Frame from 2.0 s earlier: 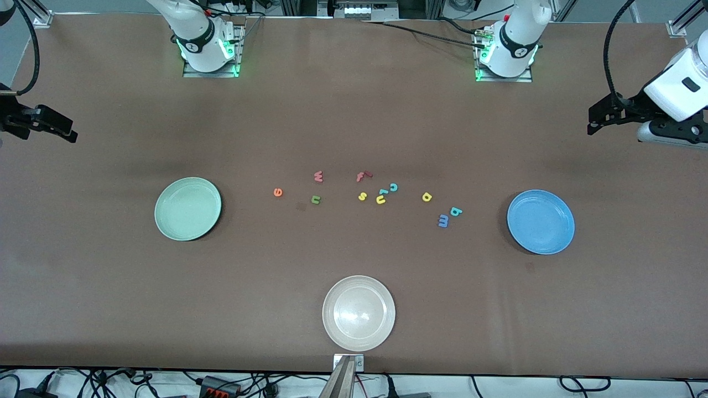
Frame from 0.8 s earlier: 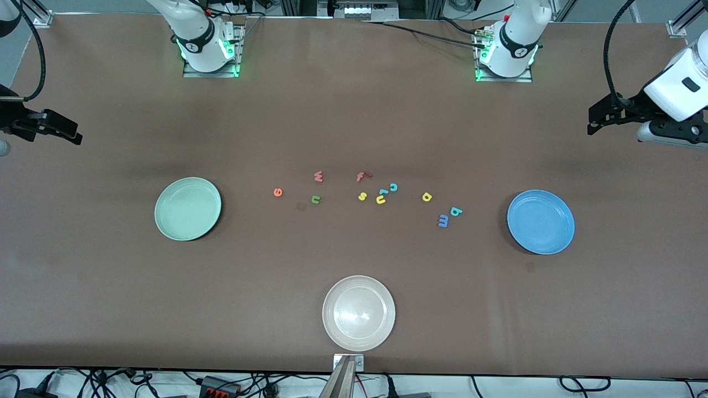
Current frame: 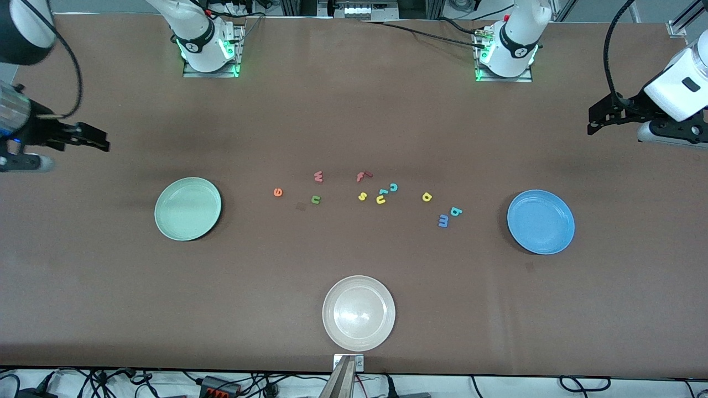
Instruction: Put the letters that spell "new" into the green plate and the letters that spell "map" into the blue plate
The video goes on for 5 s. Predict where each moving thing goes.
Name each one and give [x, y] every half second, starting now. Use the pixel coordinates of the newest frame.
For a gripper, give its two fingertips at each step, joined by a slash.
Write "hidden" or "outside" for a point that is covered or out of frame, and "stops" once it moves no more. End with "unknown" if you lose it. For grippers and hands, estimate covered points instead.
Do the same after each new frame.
robot's left gripper: [590, 131]/[636, 138] [590, 131]/[636, 138] [590, 131]/[636, 138] [590, 131]/[636, 138] [590, 131]/[636, 138] [587, 131]/[633, 138] [569, 127]/[614, 136] [565, 130]/[609, 139] [561, 133]/[605, 143] stops
robot's right gripper: [68, 148]/[108, 148] [181, 175]/[214, 167] [219, 185]/[251, 178] [258, 187]/[288, 187] [264, 189]/[290, 193] [268, 191]/[290, 195] [272, 192]/[288, 195] [276, 194]/[284, 195] [263, 201]/[271, 203] [198, 200]/[207, 201] [170, 200]/[179, 200]

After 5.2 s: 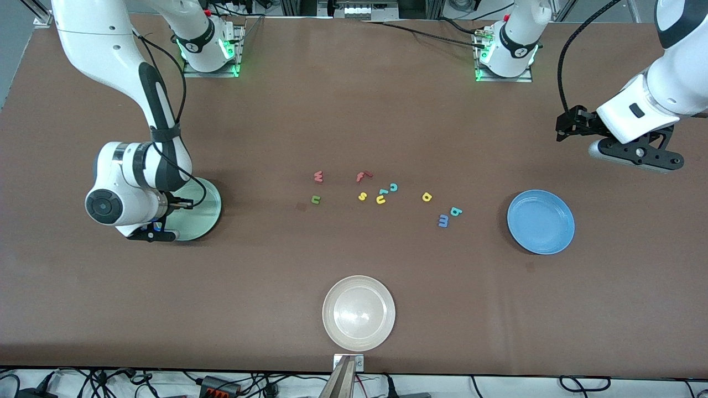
robot's left gripper: [560, 138]/[603, 148] [535, 140]/[576, 152] [475, 187]/[510, 198] [439, 204]/[469, 210] [436, 214]/[460, 218] [435, 217]/[454, 221] [440, 220]/[448, 222] [460, 222]/[469, 224] [520, 215]/[529, 215] [520, 218]/[537, 219] [474, 211]/[501, 228]
robot's right gripper: [177, 203]/[186, 203] [176, 206]/[194, 208] [168, 214]/[200, 215] [215, 208]/[246, 207] [259, 204]/[289, 206] [289, 200]/[317, 203] [296, 201]/[320, 204] [299, 199]/[322, 202] [302, 199]/[321, 202] [304, 200]/[320, 202] [309, 201]/[317, 202]

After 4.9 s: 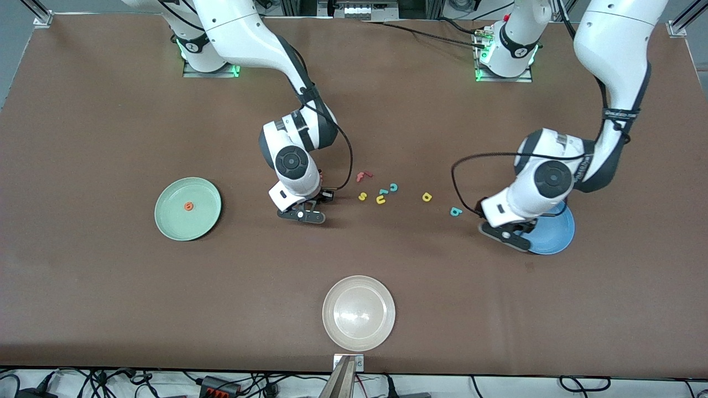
teal letter p: [456, 211] [456, 211] [456, 211] [456, 211] [456, 211] hidden hidden hidden hidden hidden [537, 209]
robot's left gripper: [483, 216]/[512, 228] [469, 198]/[480, 226] [458, 195]/[459, 218] [454, 201]/[453, 220] [455, 210]/[454, 218] [480, 205]/[482, 214] [532, 209]/[539, 215] [540, 205]/[548, 210] [521, 201]/[544, 215] [471, 191]/[500, 204] [427, 175]/[449, 196]
robot's right gripper: [309, 200]/[317, 202] [294, 206]/[302, 208] [226, 202]/[236, 203] [188, 197]/[197, 197] [194, 199]/[203, 200] [192, 201]/[211, 202] [200, 206]/[230, 205] [256, 187]/[286, 185] [289, 178]/[318, 177] [304, 176]/[332, 176] [311, 176]/[333, 176]

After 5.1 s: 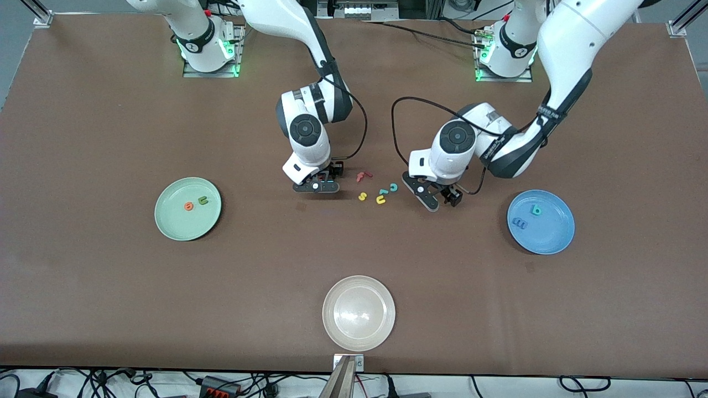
orange letter e: [189, 206] [189, 206] hidden hidden [189, 206] [189, 206] [209, 209] stops
yellow letter a: hidden [427, 197] [431, 198] [436, 200] hidden hidden hidden [538, 227] stops
robot's left gripper: [426, 179]/[446, 200] [423, 188]/[437, 207] [425, 195]/[431, 202] [443, 199]/[448, 205] [517, 211]/[526, 216] [537, 217]/[545, 221] [536, 220]/[562, 229] [554, 205]/[591, 214] [585, 193]/[628, 198] [599, 168]/[643, 168] [597, 147]/[641, 149]
robot's right gripper: [311, 177]/[332, 176] [317, 178]/[325, 178] [288, 193]/[296, 194] [209, 200]/[217, 200] [169, 198]/[177, 198] [173, 207]/[181, 207] [170, 208]/[183, 207] [139, 213]/[169, 212] [132, 207]/[164, 208] [144, 209]/[175, 211] [138, 202]/[171, 205]

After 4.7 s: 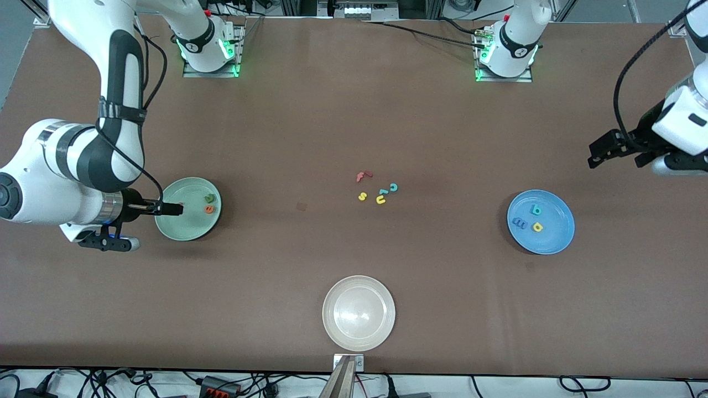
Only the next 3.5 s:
robot's left gripper: [591, 165]/[635, 165] [594, 144]/[638, 147] [592, 143]/[638, 146] [591, 139]/[636, 143] [590, 138]/[635, 141] stops
robot's right gripper: [149, 207]/[180, 210] [124, 198]/[160, 200] [49, 177]/[90, 181] [9, 156]/[56, 159] [17, 146]/[62, 149] [24, 130]/[68, 134] [25, 131]/[69, 134] [29, 133]/[72, 137]

